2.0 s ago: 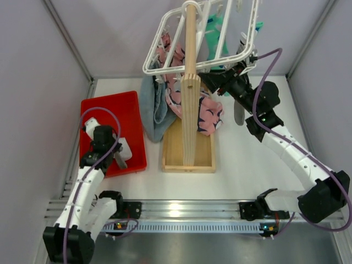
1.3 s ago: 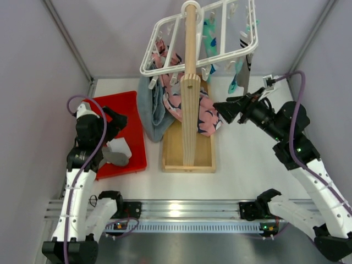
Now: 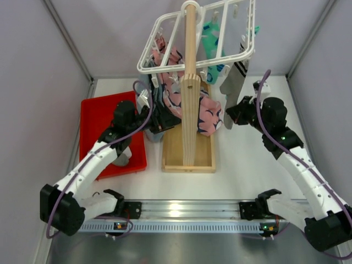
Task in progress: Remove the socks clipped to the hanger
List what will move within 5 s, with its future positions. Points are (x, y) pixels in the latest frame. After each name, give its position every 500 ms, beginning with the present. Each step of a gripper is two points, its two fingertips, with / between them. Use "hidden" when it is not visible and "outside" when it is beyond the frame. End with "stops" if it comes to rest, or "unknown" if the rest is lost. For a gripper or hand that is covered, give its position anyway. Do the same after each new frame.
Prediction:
grey sock with black stripes: (233, 88) (224, 91) (220, 87) (220, 85) (217, 88) stops
teal patterned sock: (242, 61) (242, 61) (241, 64) (234, 68) (237, 66) (235, 66) (239, 66) stops
robot's left gripper: (174, 126)/(182, 121) (186, 116)/(193, 112) (195, 116)/(199, 114) (193, 117)/(195, 118) (194, 119)/(194, 119) (194, 119)/(194, 119) (196, 116)/(196, 116) (198, 115)/(198, 115) stops
robot's right gripper: (227, 109)/(228, 109) (212, 109)/(212, 109) (198, 104)/(199, 104) (196, 106)/(196, 106) (192, 109)/(200, 109) (246, 73)/(265, 76) (248, 51)/(263, 55) (241, 52)/(254, 56) (244, 53)/(256, 57) (248, 44)/(261, 50) (248, 42)/(255, 46)

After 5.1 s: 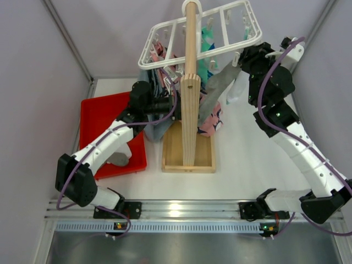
grey sock with black stripes: (216, 90) (217, 90) (218, 90) (219, 90) (208, 105) (193, 125) (177, 136) (152, 139) (122, 153) (112, 156) (112, 156)
white sock with black stripes: (238, 80) (235, 76) (235, 77) (236, 74) (237, 72) (239, 70) (240, 70) (239, 71) (240, 70) (239, 69) (242, 68)
teal patterned sock: (239, 65) (238, 62) (237, 61) (237, 58) (238, 57) (237, 57) (238, 56) stops
robot's left gripper: (199, 116)/(199, 116) (200, 117)/(200, 117) (200, 117)/(200, 117) (200, 118)/(200, 118) (200, 118)/(200, 118) (200, 119)/(200, 119) (196, 125)/(196, 125) (157, 124)/(157, 124) (100, 141)/(100, 141) (95, 146)/(108, 130) (131, 115)/(145, 106)
robot's right gripper: (249, 42)/(255, 46) (250, 43)/(253, 45) (254, 43)/(256, 45) (254, 42)/(257, 45) (256, 45)/(257, 46) (257, 40)/(262, 44) (252, 45)/(265, 53) (246, 82)/(260, 88) (223, 97)/(237, 101) (195, 118)/(207, 120) (195, 109)/(206, 112)

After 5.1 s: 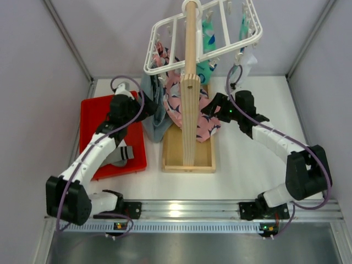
white sock with black stripes: (244, 67) (242, 69) (226, 84) (226, 83) (231, 80) (223, 83) (218, 84) (227, 87) (231, 88) (231, 80) (227, 82)
teal patterned sock: (240, 54) (241, 59) (237, 77) (239, 76) (241, 74) (242, 74) (243, 74) (242, 75) (243, 75) (242, 71) (243, 71)
robot's left gripper: (142, 112)/(156, 105) (153, 90)/(164, 85) (130, 74)/(141, 65) (132, 87)/(144, 75) (132, 102)/(142, 92) (166, 112)/(173, 108) (192, 108)/(197, 110) (200, 107)/(200, 107) (201, 107)/(200, 109) (200, 107)/(200, 109) (198, 106)/(200, 108)
robot's right gripper: (202, 110)/(214, 114) (217, 105)/(228, 110) (234, 91)/(245, 96) (232, 95)/(243, 97) (230, 93)/(241, 92) (222, 89)/(223, 88) (211, 97)/(211, 97) (215, 93)/(222, 92) (243, 74)/(253, 73) (229, 99)/(238, 99) (222, 93)/(229, 93)

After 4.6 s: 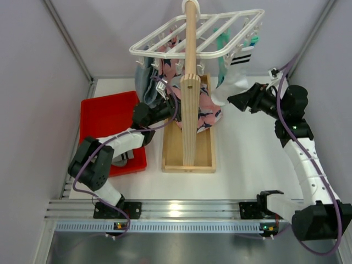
white sock with black stripes: (232, 79) (226, 82) (221, 82) (223, 82) (222, 84) (223, 89) (223, 94) stops
robot's left gripper: (199, 108)/(200, 109) (198, 106)/(201, 108) (201, 103)/(204, 107) (203, 104)/(206, 108) (213, 104)/(213, 105) (213, 110)/(213, 110) (212, 115)/(212, 115) (211, 117)/(211, 117) (213, 115)/(213, 115) stops
robot's right gripper: (228, 98)/(237, 97) (222, 93)/(228, 93) (214, 93)/(215, 93) (218, 92)/(218, 92) (214, 96)/(215, 96) (228, 79)/(237, 76) (241, 60)/(250, 57) (240, 54)/(245, 50) (232, 54)/(235, 51) (232, 53)/(236, 49) (237, 72)/(244, 68)

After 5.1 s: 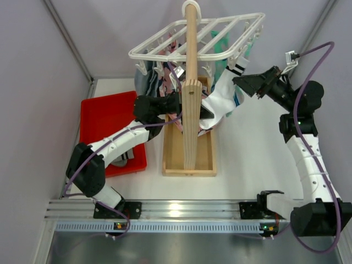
white sock with black stripes: (222, 95) (222, 96) (222, 96) (223, 95) (222, 96) (220, 100) (208, 126) (182, 139) (136, 138) (121, 150) (120, 153)
robot's left gripper: (214, 115)/(214, 115) (214, 115)/(214, 115) (214, 115)/(214, 115) (215, 115)/(215, 115) (215, 115)/(215, 115) (215, 115)/(215, 115) (212, 122)/(212, 122) (185, 128)/(185, 128) (129, 129)/(129, 129) (104, 145)/(107, 141) (113, 141)/(125, 127)
robot's right gripper: (234, 78)/(240, 76) (236, 72)/(237, 70) (241, 55)/(238, 50) (241, 49)/(236, 43) (238, 46)/(233, 42) (235, 44)/(234, 43) (234, 46)/(232, 43) (229, 59)/(233, 56) (232, 84)/(246, 85) (232, 101)/(247, 105) (229, 98)/(238, 100)

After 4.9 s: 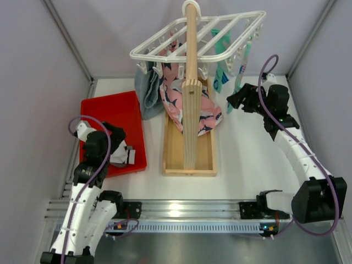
teal patterned sock: (240, 76) (231, 80) (235, 81) (237, 81) (237, 80) (237, 80) (236, 82) (234, 83) stops
robot's left gripper: (109, 144)/(121, 130) (146, 128)/(155, 123) (185, 123)/(194, 125) (200, 115)/(207, 110) (207, 114)/(213, 111) (212, 112)/(216, 112) (211, 111)/(211, 111) stops
robot's right gripper: (228, 98)/(239, 100) (221, 100)/(221, 100) (220, 100)/(220, 100) (219, 99)/(219, 99) (219, 99)/(219, 99) (218, 99)/(218, 99) (224, 92)/(232, 94) (253, 38)/(269, 39) (244, 40)/(257, 40) (244, 40)/(249, 40) (245, 38)/(252, 38)

